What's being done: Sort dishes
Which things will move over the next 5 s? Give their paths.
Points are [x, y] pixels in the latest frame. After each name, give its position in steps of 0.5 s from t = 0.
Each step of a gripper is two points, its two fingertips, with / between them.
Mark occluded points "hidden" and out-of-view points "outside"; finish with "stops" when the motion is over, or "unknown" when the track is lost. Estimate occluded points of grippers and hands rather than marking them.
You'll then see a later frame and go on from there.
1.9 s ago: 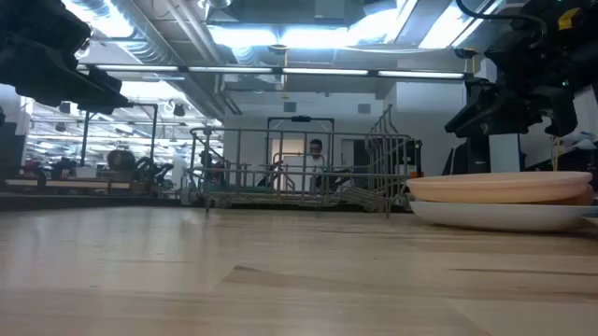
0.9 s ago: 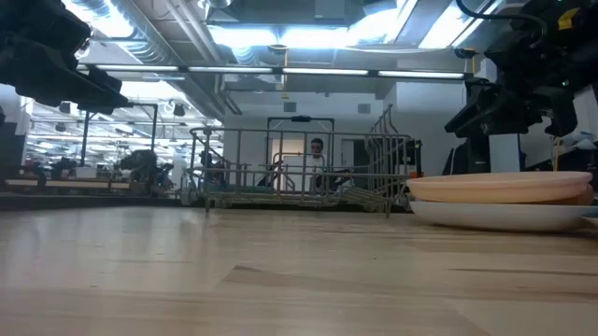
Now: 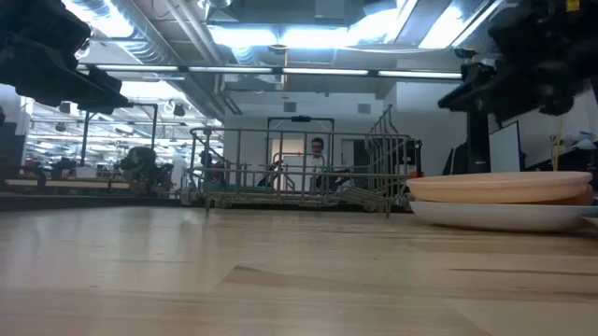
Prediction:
robot's right gripper: [450, 106]/[439, 104] [529, 25]/[498, 41] outside outside outside outside outside outside outside outside outside

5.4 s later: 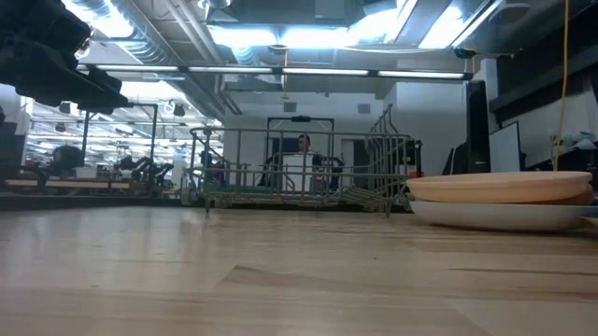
light-colored mug: hidden hidden hidden hidden hidden hidden hidden [549, 45] [475, 67] [481, 124] [487, 181]
robot's right gripper: outside outside outside outside outside outside outside [556, 56]/[555, 56] [460, 70]/[460, 70] [438, 123]/[438, 123] [479, 193]/[479, 193]

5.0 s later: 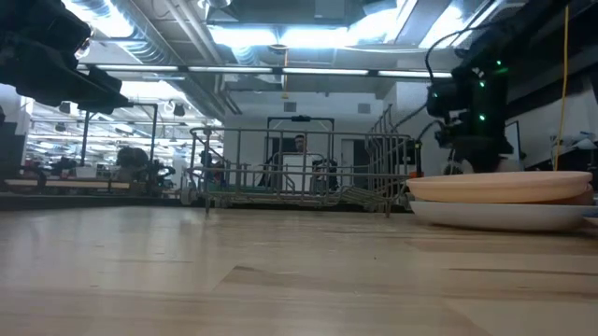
robot's left gripper: [124, 106]/[104, 100] [124, 106]/[104, 100] [124, 106]/[104, 100] [124, 106]/[104, 100] [124, 106]/[104, 100] [124, 106]/[104, 100] [124, 106]/[104, 100] [129, 103]/[109, 107] [128, 102]/[111, 92] [130, 99]/[115, 86] [129, 100]/[115, 87]
robot's right gripper: [481, 195]/[482, 195] [487, 204]/[489, 204] [483, 205]/[488, 204] [484, 183]/[488, 182] [490, 141]/[494, 144] [479, 74]/[478, 85] [429, 4]/[421, 21] outside outside/[575, 30] outside outside

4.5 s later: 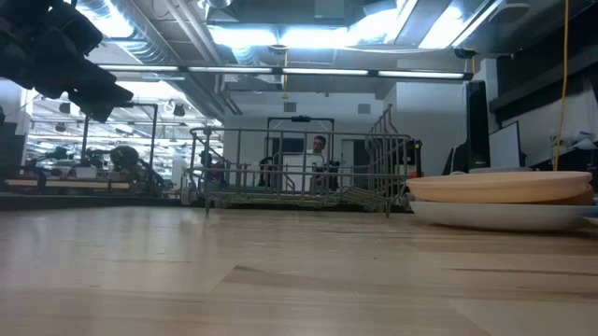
blue patterned plate: [596, 232] [596, 232] [596, 233] [596, 234] [585, 236] [556, 237] stops
robot's left gripper: [130, 99]/[115, 86] [129, 100]/[115, 87] [130, 101]/[116, 86] [131, 100]/[117, 85] [130, 101]/[118, 85] [130, 101]/[118, 85] [130, 102]/[117, 86] [129, 102]/[117, 87] [129, 103]/[117, 85] [135, 107]/[127, 90] [140, 98]/[131, 77]
robot's right gripper: outside outside outside outside [494, 226]/[493, 245] [417, 201]/[419, 219] [531, 149]/[514, 176] outside outside outside outside

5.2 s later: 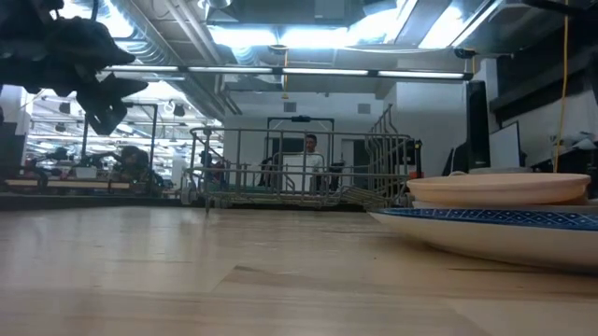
blue patterned plate: [547, 237] [514, 238] [488, 238] [474, 238] [470, 238] [456, 238] [422, 236] [410, 235] [389, 231] [374, 227] [363, 224]
robot's left gripper: [145, 89]/[133, 66] [152, 69]/[134, 49] [152, 98]/[135, 74] [142, 152]/[141, 125] [175, 178]/[180, 153] [198, 218]/[208, 196] [228, 225]/[239, 204] [234, 211]/[244, 185] [239, 209]/[248, 181] [253, 191]/[260, 160] [249, 200]/[256, 171]
robot's right gripper: outside outside outside [585, 238]/outside [581, 237]/[596, 254] [559, 232]/[568, 242] [528, 205]/[533, 213] [520, 199]/[525, 208] [477, 189]/[481, 196] [444, 178]/[447, 185] [427, 159]/[430, 166]

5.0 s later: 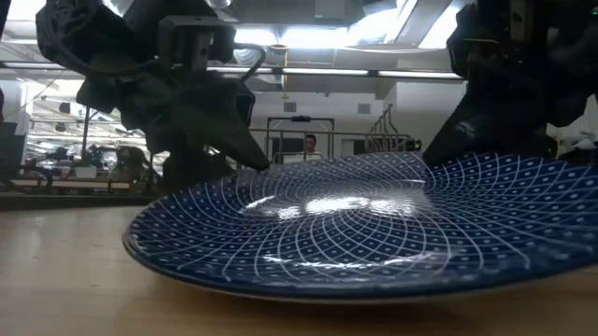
blue patterned plate: [363, 224] [359, 220] [369, 235] [371, 213] [360, 170] [309, 88] [271, 51] [253, 81] [235, 110] [249, 116] [255, 119]
robot's left gripper: [249, 200]/[256, 171] [264, 197]/[266, 169] [284, 206]/[284, 190] [286, 188]/[287, 185] [290, 124]/[290, 123] [285, 37]/[285, 36] [217, 38]/[217, 38] [203, 66]/[203, 66] [219, 84]/[220, 84] [243, 89]/[243, 89] [242, 92]/[242, 93]
robot's right gripper: [427, 159]/[430, 166] [400, 158]/[403, 164] [398, 158]/[400, 163] [379, 127]/[381, 133] outside/[374, 0] outside outside outside [417, 58]/[418, 56] [402, 96]/[402, 92] [402, 100]/[402, 96]

